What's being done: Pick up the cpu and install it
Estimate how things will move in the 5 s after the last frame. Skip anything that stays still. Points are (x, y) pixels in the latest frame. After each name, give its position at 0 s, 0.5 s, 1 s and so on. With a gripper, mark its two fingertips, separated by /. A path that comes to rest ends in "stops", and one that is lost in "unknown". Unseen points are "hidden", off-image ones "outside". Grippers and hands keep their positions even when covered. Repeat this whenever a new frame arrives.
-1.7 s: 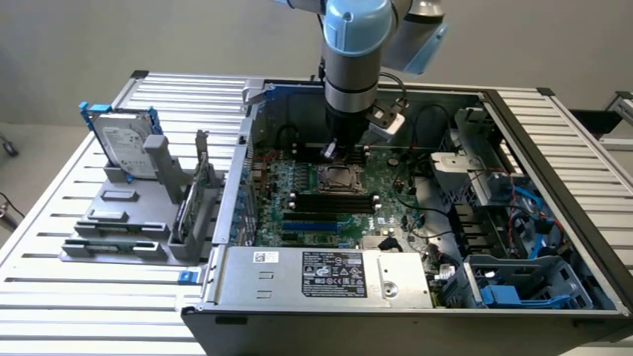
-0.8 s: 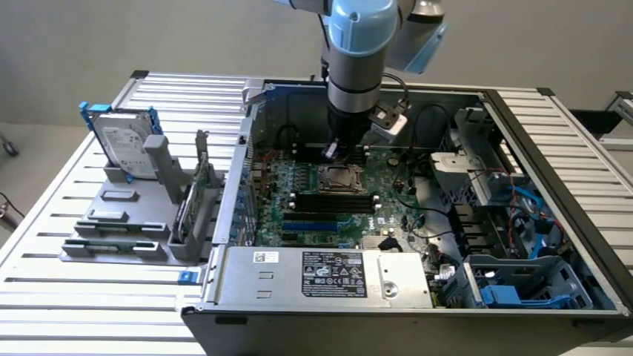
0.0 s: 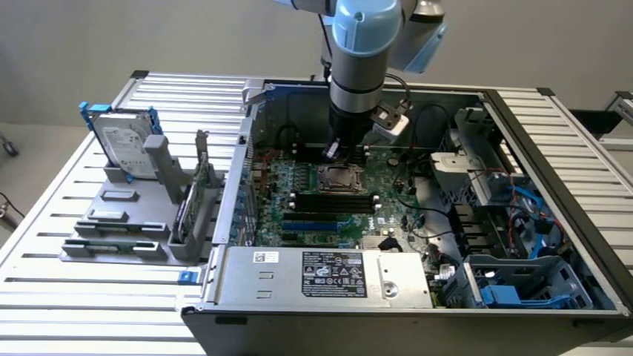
gripper: (346, 162)/(346, 162) (345, 162)/(345, 162) (344, 161)/(344, 161) (344, 163)/(344, 163) (345, 162)/(345, 161) (345, 164)/(345, 164) (345, 168)/(345, 168) (343, 172)/(343, 172) (340, 174)/(340, 174) (337, 176)/(338, 176) (335, 176)/(335, 176)

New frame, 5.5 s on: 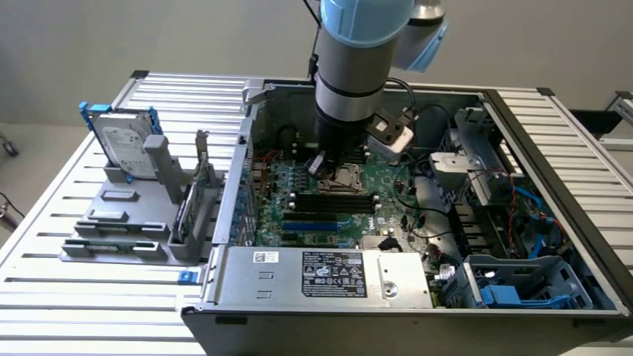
gripper: (332, 177)/(333, 177) (328, 177)/(328, 177) (324, 178)/(324, 178) (322, 178)/(322, 178) (320, 178)/(321, 178) (319, 177)/(320, 177) (319, 178)/(319, 178) (318, 179)/(319, 179) stops

